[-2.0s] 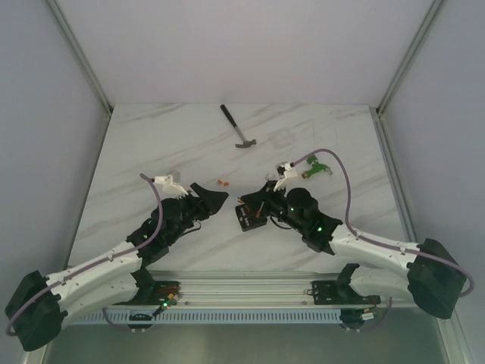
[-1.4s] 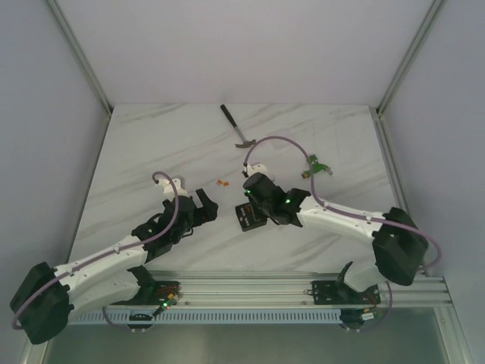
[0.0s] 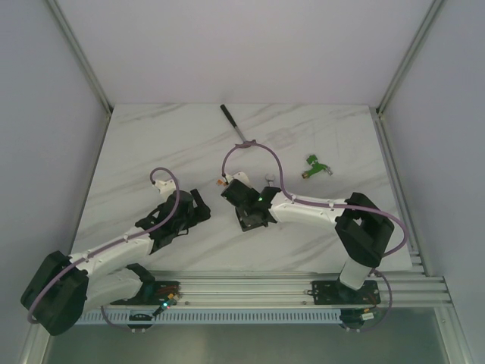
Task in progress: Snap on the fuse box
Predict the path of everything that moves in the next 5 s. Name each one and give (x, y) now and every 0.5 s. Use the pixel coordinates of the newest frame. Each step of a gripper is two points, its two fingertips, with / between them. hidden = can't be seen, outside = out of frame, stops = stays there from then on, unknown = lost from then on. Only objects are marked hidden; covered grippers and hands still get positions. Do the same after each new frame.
robot's left gripper: (186, 218)/(208, 209) (187, 218)/(208, 209) (187, 218)/(209, 209) (187, 218)/(209, 209) (188, 217)/(209, 208) (188, 217)/(210, 208) (189, 217)/(210, 208) (189, 217)/(210, 208) (192, 217)/(213, 208) (206, 219)/(224, 212) (227, 225)/(240, 221)

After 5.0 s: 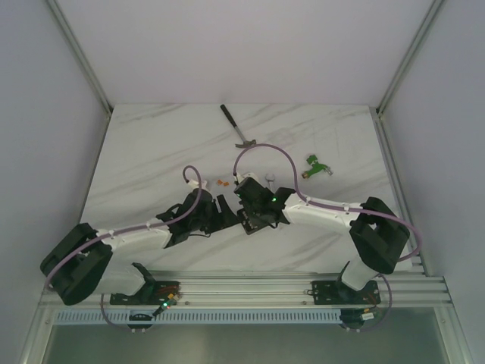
robot's left gripper: (225, 225)/(239, 220) (235, 227)/(242, 224) (237, 225)/(242, 222) (236, 225)/(242, 222) (216, 217)/(230, 209) (185, 215)/(204, 203) (182, 216)/(201, 203) (182, 217)/(201, 204) (183, 217)/(201, 204) (185, 214)/(203, 202) (181, 213)/(200, 200)
robot's right gripper: (255, 219)/(255, 219) (255, 221)/(255, 221) (257, 222)/(257, 222) (256, 222)/(256, 222) (247, 219)/(257, 213) (233, 196)/(245, 189) (222, 188)/(233, 182) (224, 185)/(232, 182) (224, 183)/(229, 181) (228, 192)/(231, 190) (221, 207)/(224, 205)

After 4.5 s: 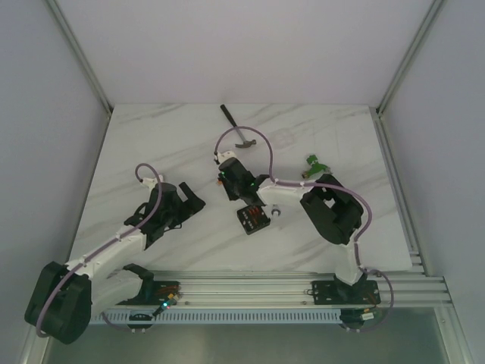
robot's left gripper: (185, 215)/(203, 202) (182, 213)/(200, 200) (180, 214)/(198, 201) (180, 214)/(198, 201) (180, 215)/(198, 202) (180, 215)/(199, 202) (180, 215)/(199, 202) (180, 215)/(199, 202) (183, 214)/(201, 202) (199, 203)/(209, 196) (194, 205)/(208, 196)
robot's right gripper: (229, 191)/(232, 190) (221, 208)/(223, 205) (230, 195)/(238, 191) (227, 195)/(235, 191) (222, 193)/(229, 190) (222, 195)/(229, 190) (224, 196)/(232, 191) (228, 197)/(233, 193) (229, 197)/(232, 194) (231, 196)/(232, 195) (226, 208)/(230, 204)

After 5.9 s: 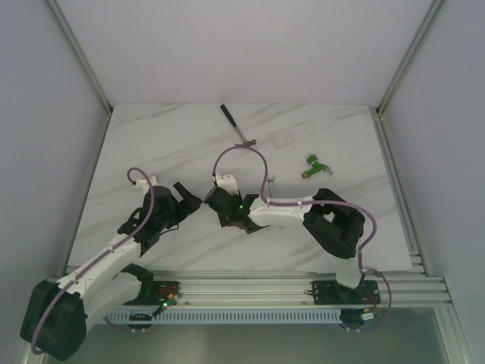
small orange fuse: hidden hidden hidden hidden hidden hidden (224, 202) (226, 200) (229, 198) stops
robot's left gripper: (182, 212)/(199, 200) (181, 213)/(199, 201) (189, 213)/(206, 202) (207, 205)/(217, 199) (216, 203)/(222, 199) (221, 204)/(223, 203) (223, 201)/(223, 201) (223, 194)/(223, 194) (227, 192)/(227, 192) stops
robot's right gripper: (226, 218)/(236, 214) (229, 216)/(234, 215) (229, 216)/(234, 214) (228, 206)/(232, 204) (222, 207)/(226, 204) (221, 207)/(225, 204) (223, 206)/(227, 203) (228, 202)/(235, 200) (232, 198)/(235, 197) stops

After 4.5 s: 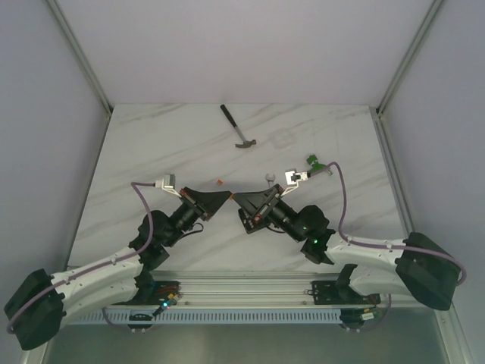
robot's left gripper: (230, 191)/(230, 191) (229, 192)/(229, 192) (210, 199)/(214, 194) (188, 211)/(208, 203) (180, 210)/(204, 206) (176, 206)/(202, 205) (180, 207)/(205, 206) stops
robot's right gripper: (233, 194)/(235, 194) (232, 195)/(233, 194) (240, 193)/(241, 192) (251, 203)/(253, 203) (260, 214)/(262, 214) (259, 218)/(260, 217) stops

